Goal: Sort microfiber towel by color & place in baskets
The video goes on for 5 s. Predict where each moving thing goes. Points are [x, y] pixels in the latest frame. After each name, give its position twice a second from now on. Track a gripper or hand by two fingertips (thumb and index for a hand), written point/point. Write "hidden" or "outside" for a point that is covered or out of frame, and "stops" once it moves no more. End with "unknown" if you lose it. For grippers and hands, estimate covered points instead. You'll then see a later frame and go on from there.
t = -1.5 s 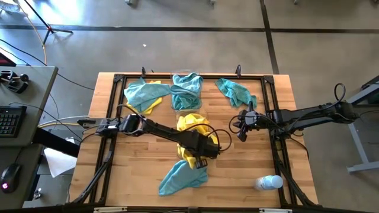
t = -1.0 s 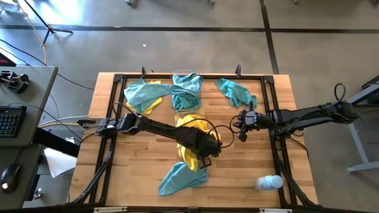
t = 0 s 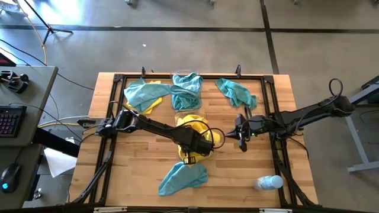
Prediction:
robot's left gripper: [189, 145]/[189, 145] [192, 143]/[192, 143] [185, 142]/[185, 142] [185, 142]/[185, 142] [173, 143]/[173, 143] [158, 144]/[158, 144] [154, 149]/[154, 149] [155, 144]/[155, 144] stops
robot's right gripper: [225, 136]/[225, 136] [216, 134]/[216, 134] [217, 133]/[217, 133] [201, 138]/[201, 138] [194, 144]/[194, 144] [192, 150]/[192, 150] [190, 143]/[191, 141] [190, 142]/[192, 135] [190, 142]/[192, 135] [190, 141]/[192, 134] [196, 129]/[198, 122]

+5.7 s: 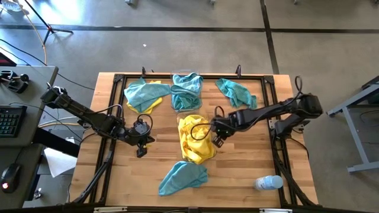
yellow microfiber towel: [195, 139] [192, 139] [189, 139] [186, 140] stops
clear plastic basket: [193, 135] [190, 136] [188, 136] stops
teal microfiber towel: [236, 93] [236, 93] [236, 93] [236, 93] [236, 93] [236, 93] [236, 93] [234, 95] [233, 97] [232, 97] [204, 80]
robot's left gripper: [155, 141]/[155, 141] [154, 142]/[154, 142] [154, 143]/[154, 143] [154, 144]/[154, 144] [154, 144]/[154, 144] [155, 140]/[155, 140] [153, 125]/[153, 125] [151, 118]/[151, 118] [152, 117]/[152, 117] [149, 110]/[149, 110] [148, 103]/[148, 103]
robot's right gripper: [218, 135]/[218, 135] [209, 142]/[209, 142] [204, 127]/[204, 127] [205, 141]/[205, 141] [208, 143]/[208, 143] [219, 110]/[219, 110] [223, 92]/[226, 92] [227, 93]/[236, 91] [228, 100]/[234, 98] [231, 99]/[231, 99] [209, 75]/[209, 75]

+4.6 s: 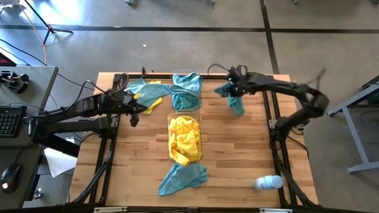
teal microfiber towel: [232, 97] [197, 75] [186, 89] [185, 93] stops
robot's right gripper: [231, 95]/[231, 95] [203, 75]/[203, 75] [190, 89]/[190, 89] [189, 98]/[189, 98] [186, 106]/[186, 106] [185, 105]/[188, 104] [181, 97]/[188, 95] [191, 90]/[196, 87] [190, 93]/[191, 92] [187, 91]/[190, 88] [185, 99]/[191, 95]

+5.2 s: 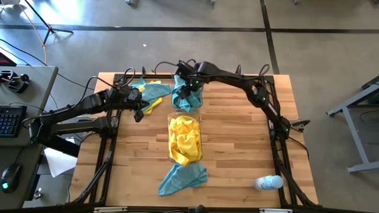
light teal microfiber towel: [144, 95] [144, 95] [144, 95] [144, 95] [144, 95] [147, 90] [162, 71] [182, 66] [180, 78] [181, 85] [181, 85]
robot's left gripper: [149, 104]/[149, 104] [149, 104]/[149, 104] [151, 102]/[151, 102] [145, 93]/[150, 96] [139, 98]/[145, 99] [143, 91]/[143, 91] [155, 67]/[155, 67] [176, 56]/[176, 56] [178, 71]/[178, 71] [188, 85]/[188, 85] [187, 86]/[187, 86]
robot's right gripper: [185, 94]/[191, 90] [198, 91]/[203, 86] [212, 98]/[216, 94] [219, 99]/[223, 96] [221, 96]/[225, 92] [222, 95]/[226, 91] [223, 93]/[226, 89] stops

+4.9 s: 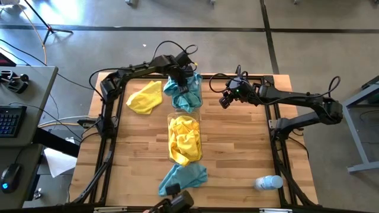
hand on the left: outside [158, 212]/[162, 204] outside [147, 212]/[146, 205] [152, 212]/[154, 204] [158, 212]/[162, 204] [158, 212]/[161, 204] [155, 212]/[156, 205] outside outside outside
robot's left gripper: [186, 84]/[186, 84] [188, 88]/[188, 89] [188, 84]/[189, 88] [180, 76]/[181, 80] [179, 80]/[180, 85] [183, 91]/[183, 95] [182, 92]/[182, 96] [180, 84]/[181, 88] [161, 80]/[163, 84] [162, 84]/[164, 88] [180, 85]/[180, 89]

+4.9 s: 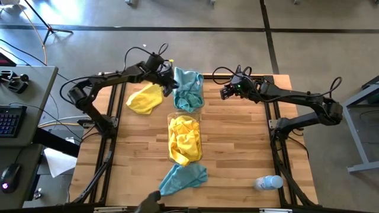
robot's left gripper: [177, 84]/[178, 87] [183, 91]/[184, 95] [181, 98]/[182, 102] [182, 94]/[183, 98] [185, 90]/[186, 94] [183, 85]/[184, 89] [187, 85]/[188, 89] [185, 81]/[186, 86] [172, 73]/[173, 77] [161, 79]/[163, 82] [160, 82]/[162, 86]
robot's right gripper: [224, 86]/[229, 84] [224, 86]/[229, 84] [224, 86]/[229, 84] [224, 86]/[229, 85] [224, 86]/[229, 85] [224, 86]/[229, 84] [224, 86]/[229, 84] [224, 86]/[229, 84] [207, 86]/[211, 83] [189, 84]/[191, 80] [189, 93]/[189, 90]

